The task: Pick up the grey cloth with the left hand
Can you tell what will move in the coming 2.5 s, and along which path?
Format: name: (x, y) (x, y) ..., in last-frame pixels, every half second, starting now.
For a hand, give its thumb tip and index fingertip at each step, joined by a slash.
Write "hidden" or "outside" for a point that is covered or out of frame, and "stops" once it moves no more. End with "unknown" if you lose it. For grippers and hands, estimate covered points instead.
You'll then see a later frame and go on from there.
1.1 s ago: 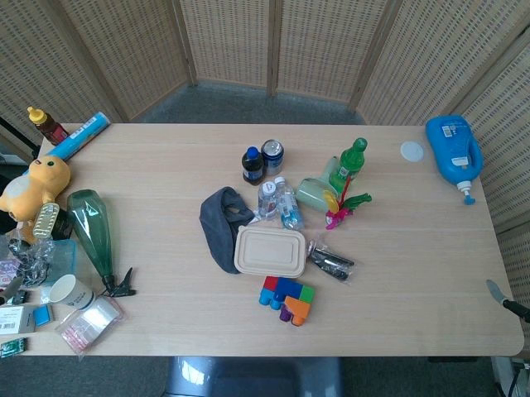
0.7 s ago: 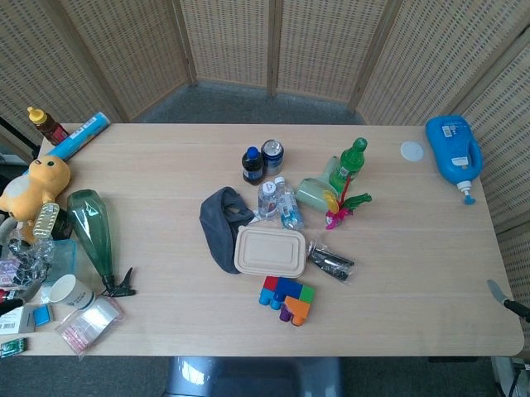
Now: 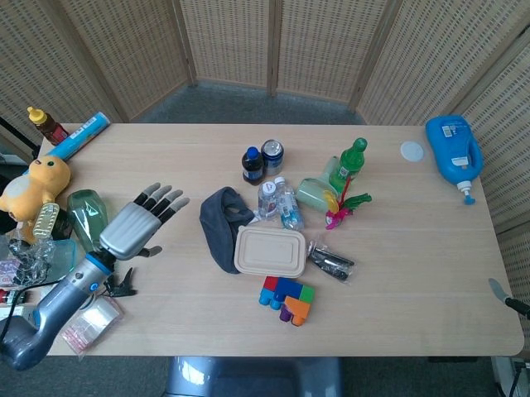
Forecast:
grey cloth: (225, 227) (225, 227) (225, 228) (226, 230) (227, 229) (233, 203)
left robot hand: (161, 248)/(189, 199) (193, 234)/(224, 197) (217, 230)/(242, 201) (223, 229)/(242, 205) (229, 222)/(239, 208) (232, 196)/(242, 182)
right robot hand: (489, 279)/(528, 225) (495, 277)/(528, 223) (502, 276)/(528, 223) (503, 276)/(528, 223) (503, 276)/(528, 223) (498, 277)/(528, 224)

